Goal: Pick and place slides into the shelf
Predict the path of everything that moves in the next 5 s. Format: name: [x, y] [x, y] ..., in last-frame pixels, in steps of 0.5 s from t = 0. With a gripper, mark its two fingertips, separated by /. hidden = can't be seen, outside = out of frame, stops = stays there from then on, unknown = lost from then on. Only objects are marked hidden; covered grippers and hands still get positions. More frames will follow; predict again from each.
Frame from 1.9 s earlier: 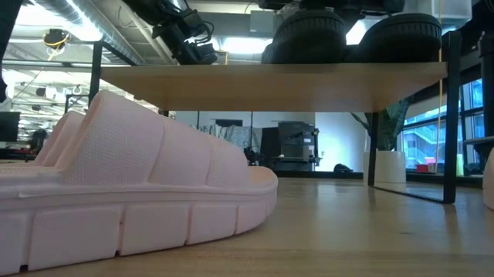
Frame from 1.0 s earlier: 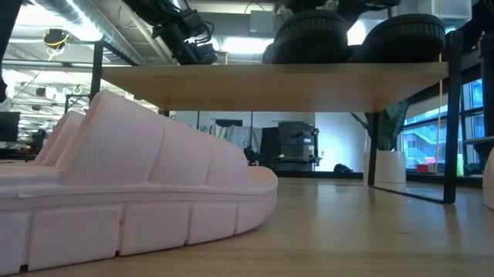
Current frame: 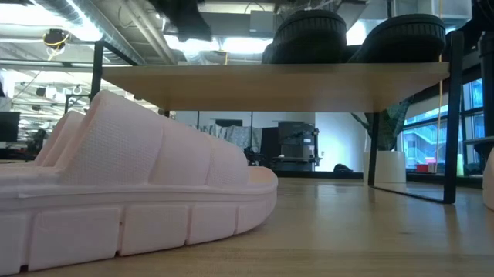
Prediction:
black slide sandal: [307, 40] [307, 40] [307, 40] [307, 40] [307, 40] [307, 40] [313, 40] [320, 40] stops
robot's left gripper: [211, 40]/[211, 34] outside outside outside [252, 55]/[254, 45] [254, 81]/[256, 74] [266, 85]/[269, 78] [256, 76]/[260, 70] [288, 12]/outside [305, 24]/[310, 12] [311, 41]/[317, 30]
robot's right gripper: outside/[290, 0] outside/[302, 5] outside/[313, 6] outside/[366, 10] [384, 6]/[381, 20] [384, 7]/[381, 21] [385, 9]/[383, 23] [385, 8]/[383, 23] [378, 14]/[375, 28] [373, 15]/[371, 29] [373, 15]/[371, 29]

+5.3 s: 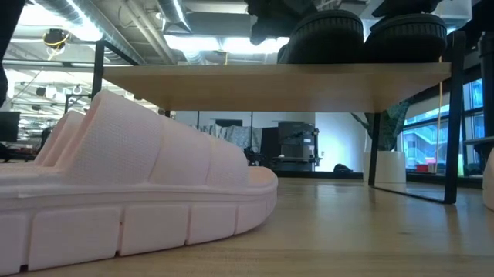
black slide sandal: [323, 40] [320, 41] [316, 42] [313, 43] [313, 43] [313, 43] [313, 43] [314, 45] stops
robot's left gripper: [316, 42]/[322, 32] [325, 35]/[332, 23] [323, 48]/[330, 38] [327, 44]/[334, 33] outside outside outside [319, 17]/[320, 12] [333, 12]/[337, 7] outside outside
robot's right gripper: [373, 15]/[371, 29] [373, 15]/[371, 29] [373, 15]/[371, 29] [373, 15]/[371, 29] [373, 15]/[370, 29] [373, 15]/[370, 29] [373, 15]/[370, 29] [373, 16]/[370, 30] [373, 16]/[371, 30] [378, 25]/[376, 38] [388, 21]/[386, 34]

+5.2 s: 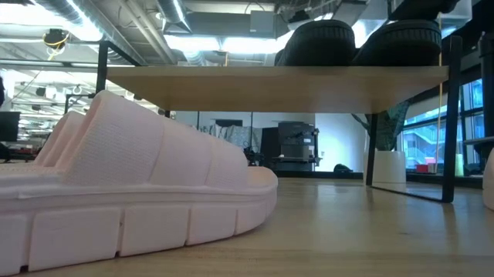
pink slide sandal: [73, 168] [73, 168] [73, 168] [73, 168] [73, 168] [73, 168] [83, 168] [85, 168] [88, 164] [86, 153] [90, 157]
robot's left gripper: outside outside outside outside [89, 39]/[52, 35] [87, 109]/[54, 114] [105, 132]/[78, 140] [111, 129]/[84, 138] [117, 142]/[114, 144] [137, 135]/[137, 135] [139, 140]/[139, 140]
robot's right gripper: [389, 20]/[387, 33] [386, 25]/[383, 37] [381, 33]/[381, 43] stops

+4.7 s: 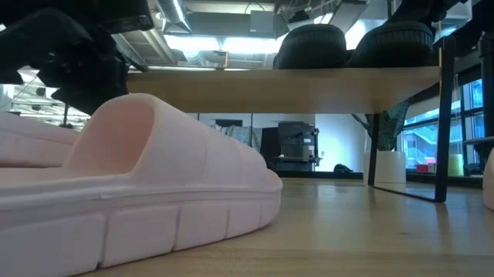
pink slide sandal: [85, 146] [93, 164] hidden [84, 159] [83, 165] stops
robot's left gripper: [143, 138]/[143, 138] [136, 142]/[134, 143] [134, 142]/[131, 143] [133, 132]/[128, 132] [128, 135]/[118, 136] [120, 74]/[103, 59] outside outside outside outside outside
robot's right gripper: [380, 35]/[381, 45] [380, 35]/[381, 45] [380, 35]/[381, 45] [380, 35]/[381, 45] [380, 35]/[381, 45] [380, 35]/[381, 45] [379, 35]/[381, 45] [376, 38]/[379, 49] [367, 52]/[372, 62] stops

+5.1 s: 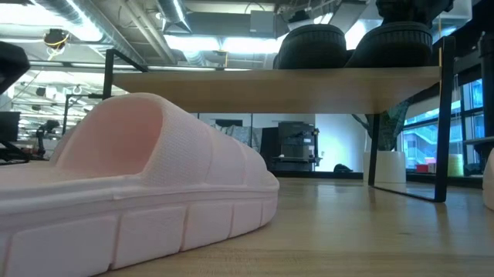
black slide sandal: [311, 48] [311, 48] [311, 48] [311, 48] [305, 47] [297, 46] [295, 46] [300, 45] stops
black slide sandal: [391, 47] [391, 47] [391, 47] [391, 47] [385, 45] [375, 44] [373, 44] [380, 44] [382, 45] stops
wooden shelf with black metal frame: [277, 111] [277, 111] [277, 111] [277, 111] [273, 110] [267, 110] stops
robot's left gripper: outside outside [31, 184]/[31, 184] [121, 182]/[121, 182] [127, 181]/[126, 182] [107, 175]/[105, 176] [107, 175]/[101, 179] [119, 163]/[100, 172] [110, 160]/[88, 168] [119, 140]/[98, 148] [111, 108]/[91, 111]

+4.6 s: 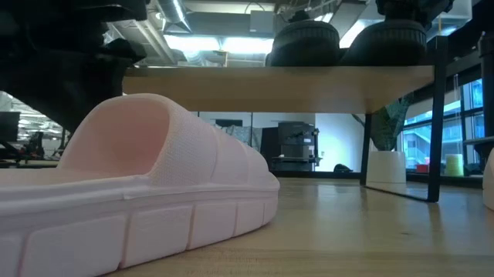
pink slide sandal: [131, 192] [131, 192] [131, 192] [131, 192] [131, 192] [131, 192] [136, 193] [148, 197] [230, 86] [214, 114] [191, 132]
robot's left gripper: [120, 138]/[100, 146] [111, 85]/[90, 84] [132, 8]/outside [153, 51]/[117, 48] [136, 45]/[83, 39] [148, 115]/[102, 125] [174, 105]/[142, 113] [200, 135]/[199, 136] [240, 98]/[240, 99] [218, 118]/[218, 118] [213, 121]/[213, 123]
robot's right gripper: [368, 52]/[371, 61] [368, 52]/[371, 61] [368, 52]/[371, 61] [368, 52]/[372, 61] [368, 51]/[372, 62] [368, 50]/[372, 61] [372, 45]/[374, 57] [379, 45]/[378, 57] stops

